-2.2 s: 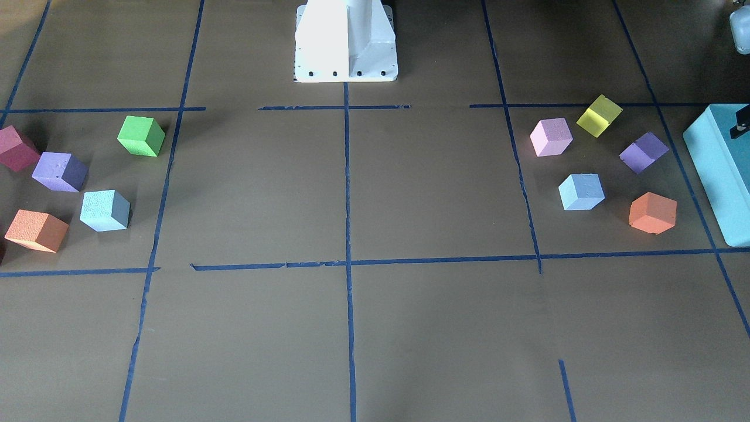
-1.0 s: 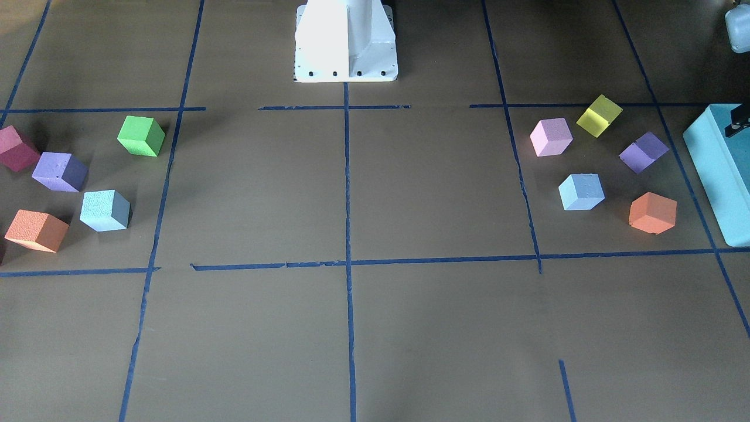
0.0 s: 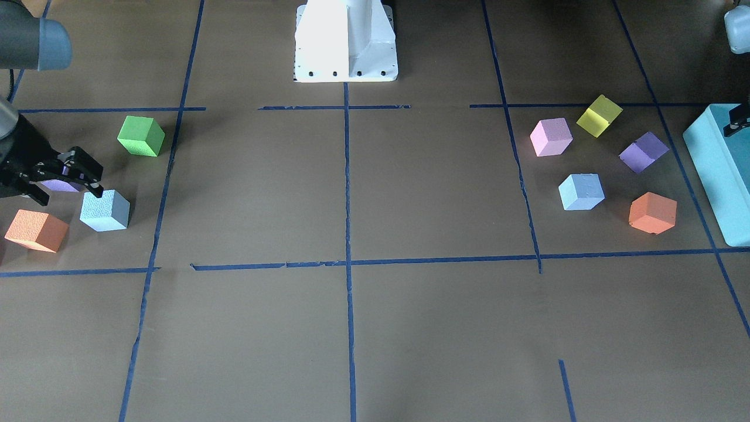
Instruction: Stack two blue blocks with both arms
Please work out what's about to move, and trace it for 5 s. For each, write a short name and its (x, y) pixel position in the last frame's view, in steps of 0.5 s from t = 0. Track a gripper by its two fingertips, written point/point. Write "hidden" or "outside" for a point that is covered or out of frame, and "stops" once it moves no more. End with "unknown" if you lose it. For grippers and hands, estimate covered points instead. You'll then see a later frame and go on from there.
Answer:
light blue block: (105, 210) (105, 210) (105, 210) (105, 210) (150, 211) (196, 213) (242, 214) (298, 212) (355, 209) stops
robot's right gripper: (95, 194)/(46, 201) (119, 206)/(70, 211) (116, 208)/(68, 212) (123, 208)/(77, 212) (130, 212)/(90, 217) (155, 215)/(127, 219) (275, 216)/(247, 217) (360, 211)/(333, 209) (371, 214)/(345, 213) (374, 215)/(338, 215) (346, 223)/(296, 226)

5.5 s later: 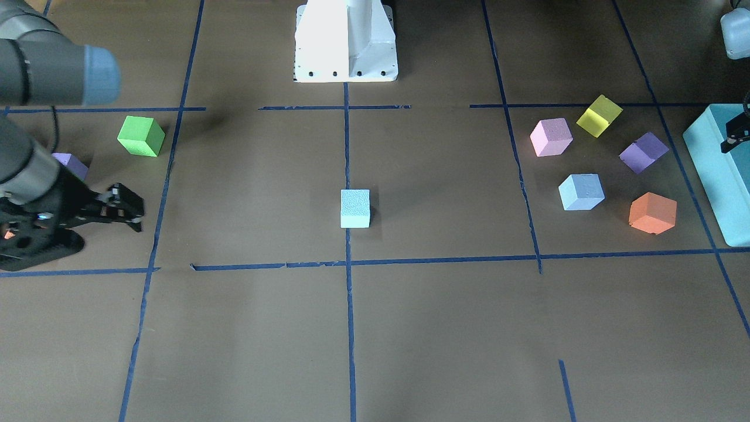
light blue block: (581, 191) (581, 191) (581, 191) (581, 191) (581, 191) (580, 192) (579, 192) (509, 197) (434, 197) (359, 194) (352, 194)
robot's left gripper: outside/(723, 151) (747, 176)/(698, 165) (645, 185)/(602, 176) (621, 187)/(581, 183) (609, 185)/(570, 184) (600, 188)/(565, 187) (583, 191)/(559, 191) (533, 199)/(508, 196) (416, 185)/(388, 186) (362, 188)/(335, 189) (363, 193)/(336, 194)
robot's right gripper: (140, 228)/(83, 244) outside outside stops

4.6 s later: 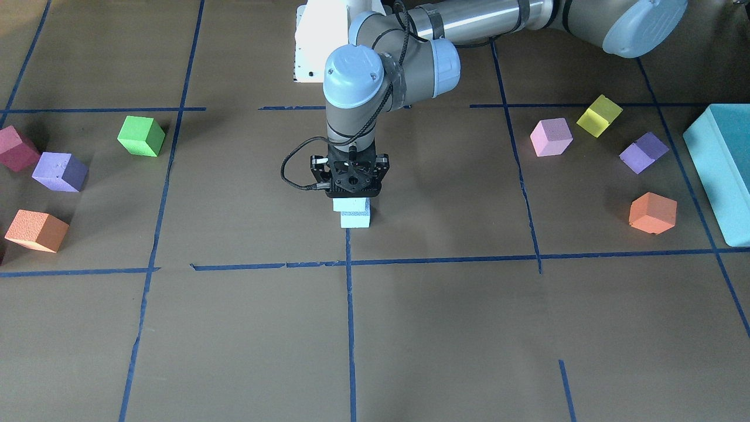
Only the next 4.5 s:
robot's left gripper: (361, 189)/(334, 190) (364, 193)/(337, 194) (370, 194)/(335, 196) (396, 204)/(350, 202) (573, 256)/(523, 244) outside/(714, 213) outside outside outside outside/(746, 152)

